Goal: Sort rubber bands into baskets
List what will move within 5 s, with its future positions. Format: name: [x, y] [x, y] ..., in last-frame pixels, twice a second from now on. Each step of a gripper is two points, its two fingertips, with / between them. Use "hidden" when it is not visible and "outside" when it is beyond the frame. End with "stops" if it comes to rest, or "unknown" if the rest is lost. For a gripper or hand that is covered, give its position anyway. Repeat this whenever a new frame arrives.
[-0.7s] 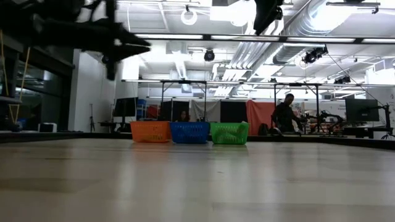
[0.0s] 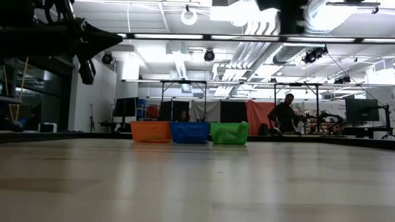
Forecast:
robot's left gripper: [124, 40]/[124, 40] [124, 46]/[124, 46] [122, 45]/[122, 45] [113, 29]/[113, 28] [104, 59]/[104, 59] [103, 50]/[103, 50] [103, 50]/[103, 50] [103, 50]/[103, 50] [97, 49]/[97, 49] [90, 47]/[90, 47] [90, 47]/[90, 47]
robot's right gripper: [278, 32]/[278, 32] [296, 53]/[296, 53] [306, 79]/[306, 79] [323, 109]/[323, 109] [325, 109]/[325, 109] [319, 46]/[319, 46] [319, 49]/[319, 49] stops

